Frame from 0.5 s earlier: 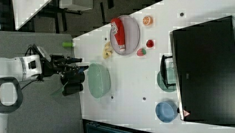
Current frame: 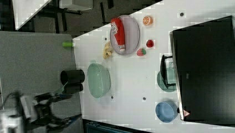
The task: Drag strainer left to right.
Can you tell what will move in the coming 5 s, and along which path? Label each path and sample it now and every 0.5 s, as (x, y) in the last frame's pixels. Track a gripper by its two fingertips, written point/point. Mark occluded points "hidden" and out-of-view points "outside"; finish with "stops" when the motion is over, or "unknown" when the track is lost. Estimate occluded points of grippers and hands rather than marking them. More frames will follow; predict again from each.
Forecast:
green oval strainer: (99, 80) (99, 80) (99, 80) (99, 81) (99, 81) (101, 79) (105, 78) (116, 80) (126, 79) (136, 77) (139, 78)
black robot gripper: (72, 96)/(82, 115) (76, 92)/(83, 109) (79, 89)/(85, 102) (87, 84)/(91, 96) (100, 77)/(102, 91) (104, 73)/(106, 88) (108, 71)/(110, 86) (121, 72)/(122, 89) (133, 71)/(134, 88) (144, 68)/(145, 87) (139, 70)/(141, 87)

